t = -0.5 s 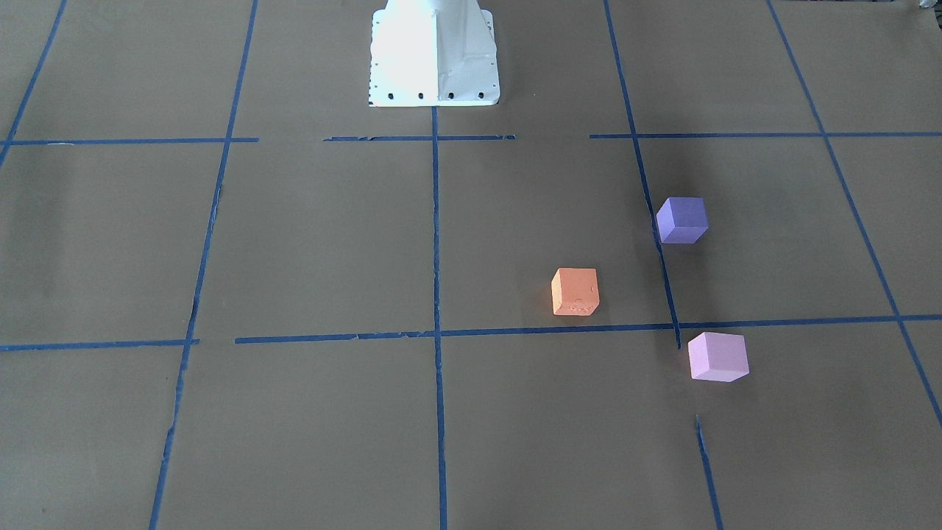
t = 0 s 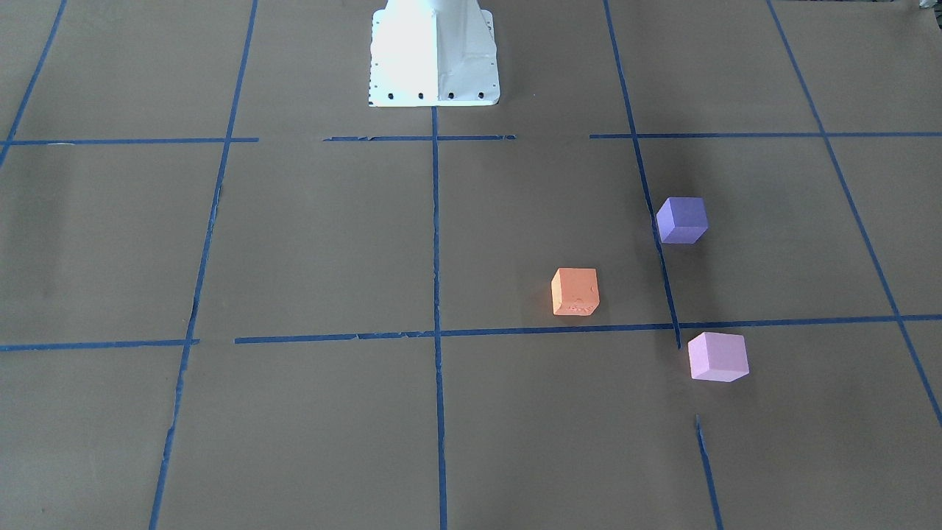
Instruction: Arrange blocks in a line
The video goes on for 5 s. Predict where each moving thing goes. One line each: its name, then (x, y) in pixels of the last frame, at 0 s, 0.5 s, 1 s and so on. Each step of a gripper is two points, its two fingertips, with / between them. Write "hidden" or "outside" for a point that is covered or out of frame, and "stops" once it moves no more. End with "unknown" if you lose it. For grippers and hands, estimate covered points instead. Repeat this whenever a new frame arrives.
orange block: (575, 292) (575, 292) (575, 292) (575, 292) (585, 292) (605, 294) (626, 295) (664, 290) (706, 280) stops
black robot gripper: outside outside (658, 265)/(720, 283) (611, 281)/(671, 290) (569, 298)/(625, 298) (587, 296)/(640, 295) (605, 294)/(655, 293) (641, 287)/(689, 286) (684, 278)/(732, 277) outside outside

